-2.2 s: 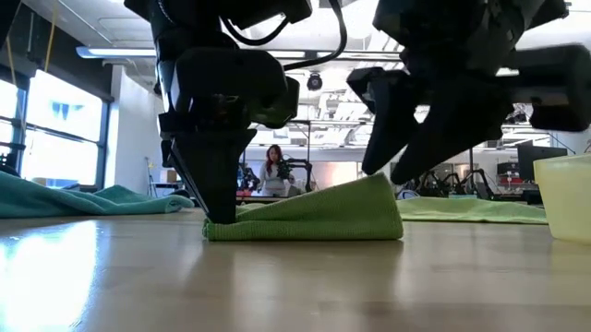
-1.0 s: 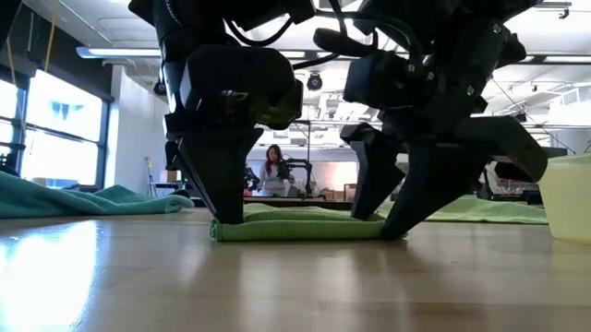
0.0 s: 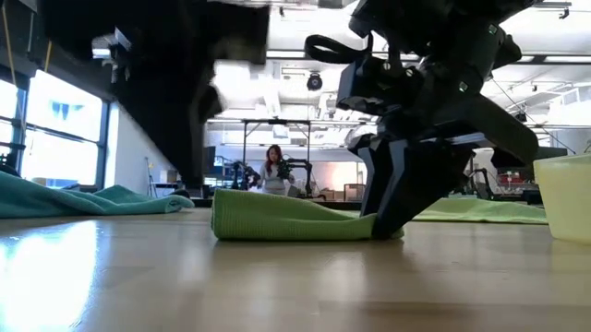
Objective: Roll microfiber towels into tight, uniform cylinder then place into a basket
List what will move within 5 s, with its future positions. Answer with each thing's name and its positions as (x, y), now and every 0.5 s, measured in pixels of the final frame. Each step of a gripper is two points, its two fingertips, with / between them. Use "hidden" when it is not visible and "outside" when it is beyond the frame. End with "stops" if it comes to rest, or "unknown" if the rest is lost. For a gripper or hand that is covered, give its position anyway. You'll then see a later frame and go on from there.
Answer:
green microfiber towel: (301, 220) (302, 221) (307, 223) (309, 224) (317, 223) (321, 219) (322, 228) (314, 223) (317, 223) (324, 225) (334, 227)
robot's left gripper: (212, 183)/(207, 183) (256, 196)/(247, 209) (252, 223)/(247, 237) (231, 230)/(231, 230) (233, 223)/(233, 223) (223, 216)/(223, 215) (228, 256)/(228, 256) (204, 259)/(204, 258) (222, 252)/(223, 251) (235, 249)/(235, 248) (252, 242)/(253, 241)
robot's right gripper: (393, 263)/(381, 256) (394, 263)/(383, 257) (394, 263)/(384, 258) (403, 262)/(402, 262) (422, 253)/(422, 253) (427, 234)/(426, 234) (418, 236)/(417, 237) (437, 176)/(416, 189) (434, 133)/(410, 128) (475, 171)/(395, 157) (438, 212)/(415, 206)

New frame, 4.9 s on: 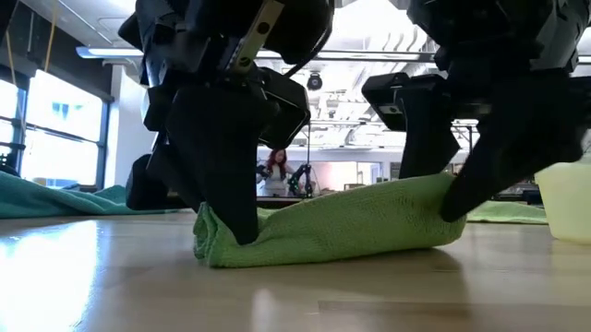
green microfiber towel: (329, 226) (355, 230) (362, 225) (347, 216) (344, 219) (344, 219) (344, 219) (341, 224) (345, 222) (349, 214) (347, 214)
robot's left gripper: (247, 244)/(248, 243) (302, 198)/(313, 183) (294, 122)/(298, 94) (320, 138)/(320, 131) (319, 202)/(321, 202) (301, 227)/(304, 228) (294, 234)/(298, 234) (291, 237)/(296, 236) (289, 223)/(293, 219) (335, 56)/(336, 33) (304, 147)/(305, 137)
robot's right gripper: (441, 213)/(405, 202) (494, 239)/(493, 239) (465, 224)/(465, 224) (414, 217)/(414, 217) (417, 224)/(417, 224) (441, 191)/(431, 196) (457, 149)/(431, 145) (448, 224)/(398, 203) (450, 239)/(430, 232) (446, 225)/(445, 225) (434, 219)/(434, 219)

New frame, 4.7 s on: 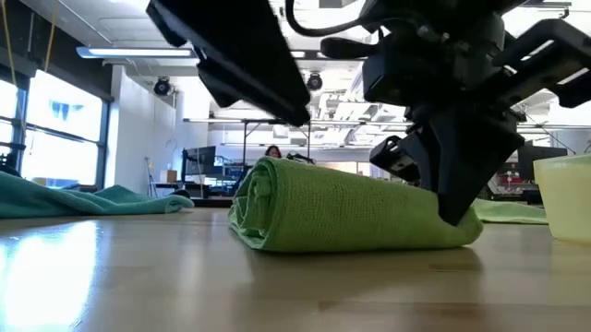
green microfiber towel: (348, 210) (349, 216) (358, 222) (357, 223) (344, 224) (327, 223) (308, 220) (298, 221) (291, 223) (282, 223) (280, 217)
robot's left gripper: (303, 119)/(303, 104) (307, 182)/(310, 185) (314, 230)/(320, 238) (288, 263)/(293, 263) (266, 278)/(270, 277) (272, 272)/(276, 271) (255, 222)/(257, 220) (243, 229)/(245, 228) (243, 229)/(245, 228) (219, 234)/(223, 229) (184, 183)/(181, 172)
robot's right gripper: (440, 221)/(440, 221) (436, 223)/(436, 223) (442, 224)/(438, 227) (460, 166)/(440, 176) (441, 181)/(415, 175) (419, 219)/(395, 210) (427, 239)/(393, 226) (428, 207)/(395, 196) (408, 237)/(370, 219) (390, 260)/(371, 251) (407, 249)/(405, 250)

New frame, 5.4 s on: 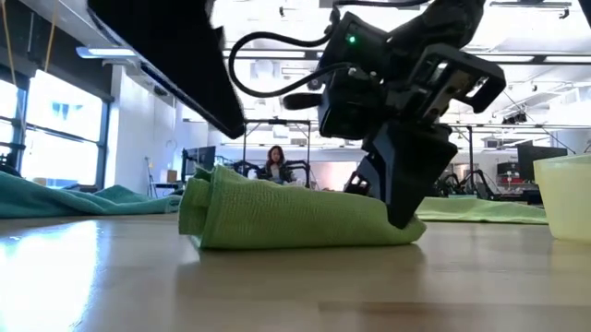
green microfiber towel: (293, 214) (294, 216) (293, 219) (296, 217) (304, 217) (298, 220) (292, 225) (289, 226) (288, 221) (298, 215) (306, 219)
robot's left gripper: (245, 130)/(245, 122) (250, 193)/(248, 203) (239, 230)/(244, 234) (247, 248)/(249, 247) (226, 274)/(228, 271) (235, 273)/(237, 270) (239, 270)/(242, 266) (245, 254)/(255, 240) (235, 180)/(239, 162) (258, 126)/(258, 111) (262, 208)/(259, 206)
robot's right gripper: (392, 230)/(391, 231) (384, 229)/(383, 230) (384, 225)/(379, 229) (388, 143)/(373, 146) (395, 145)/(377, 140) (427, 161)/(384, 154) (396, 219)/(364, 208) (406, 243)/(376, 233) (398, 257)/(397, 256) (416, 239)/(415, 240) (409, 233)/(408, 234)

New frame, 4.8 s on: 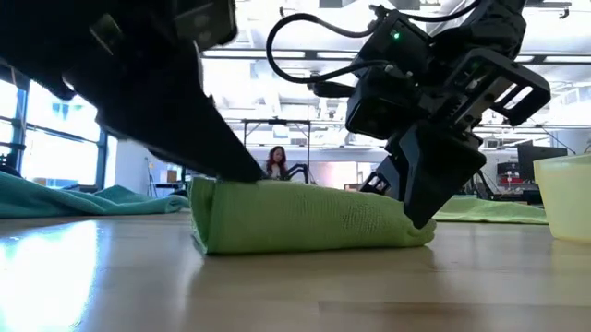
green microfiber towel: (306, 218) (307, 221) (309, 224) (301, 224) (292, 224) (282, 223) (288, 222) (294, 221) (300, 219) (281, 217) (281, 217)
robot's left gripper: (260, 184)/(261, 179) (243, 245)/(244, 242) (237, 249)/(237, 246) (243, 248)/(245, 243) (249, 243)/(252, 236) (250, 223)/(250, 212) (241, 146)/(234, 124) (257, 169)/(259, 160) (243, 232)/(247, 231) (220, 252)/(220, 252) (221, 252)/(222, 252)
robot's right gripper: (412, 235)/(411, 236) (415, 220)/(397, 229) (438, 161)/(394, 158) (406, 221)/(371, 203) (385, 222)/(358, 208) (387, 251)/(366, 240) (390, 241)/(387, 241) (380, 218)/(379, 220) (374, 214)/(368, 221) (380, 180)/(361, 183) (447, 152)/(423, 156)

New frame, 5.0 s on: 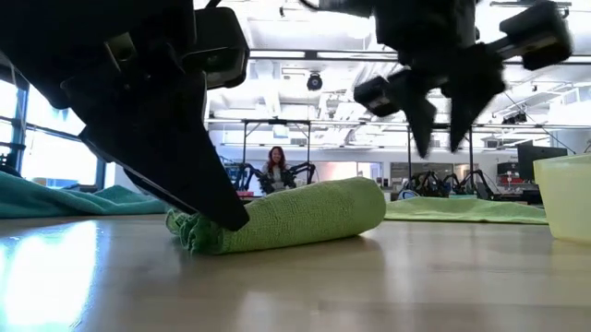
robot's left gripper: (221, 252)/(222, 252) (232, 247)/(236, 245) (239, 244)/(246, 239) (240, 237)/(247, 230) (228, 214)/(230, 201) (256, 145)/(259, 127) (252, 155)/(260, 139) (232, 214)/(244, 206) (215, 243)/(229, 236) (211, 249)/(225, 244) (213, 248)/(228, 242)
robot's right gripper: (447, 152)/(423, 156) (388, 160)/(365, 153) (367, 201)/(339, 185) (375, 247)/(348, 232) (366, 246)/(365, 245) (367, 240)/(366, 240) (367, 220)/(366, 221) (360, 214)/(359, 216) (350, 187)/(333, 186) (379, 154)/(344, 152) (332, 228)/(307, 217)

